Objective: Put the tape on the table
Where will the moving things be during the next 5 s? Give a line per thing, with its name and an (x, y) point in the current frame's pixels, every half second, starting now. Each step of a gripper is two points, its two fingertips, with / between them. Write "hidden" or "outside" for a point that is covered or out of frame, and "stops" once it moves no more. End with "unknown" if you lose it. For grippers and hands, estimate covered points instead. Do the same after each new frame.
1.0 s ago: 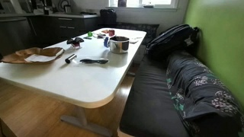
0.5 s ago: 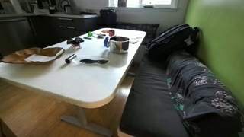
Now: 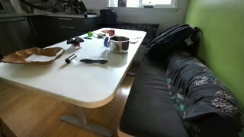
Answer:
gripper: (86, 17)/(78, 14) (103, 22)/(96, 19) (108, 30)/(101, 29) (104, 37)/(97, 37) (103, 37)/(94, 36) (108, 37)/(98, 36) (107, 40)/(98, 38) (106, 43)/(97, 40) (107, 42)/(98, 40) (107, 42)/(99, 40) (109, 41)/(103, 40)

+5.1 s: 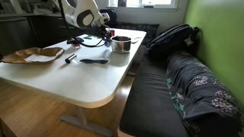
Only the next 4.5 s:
blue tape roll: (108, 41) (103, 37) (98, 33) (92, 36) (92, 37) (84, 39) (84, 41) (89, 45) (91, 48) (94, 50)
gripper: (109, 41)/(105, 40) (109, 40)/(106, 40) (100, 31)/(98, 31) (94, 35)/(92, 35) (96, 36)/(93, 36) (88, 39)/(84, 38) (89, 42)/(87, 40) (91, 45)/(89, 43) (95, 45)/(90, 39) (100, 36)/(91, 30)

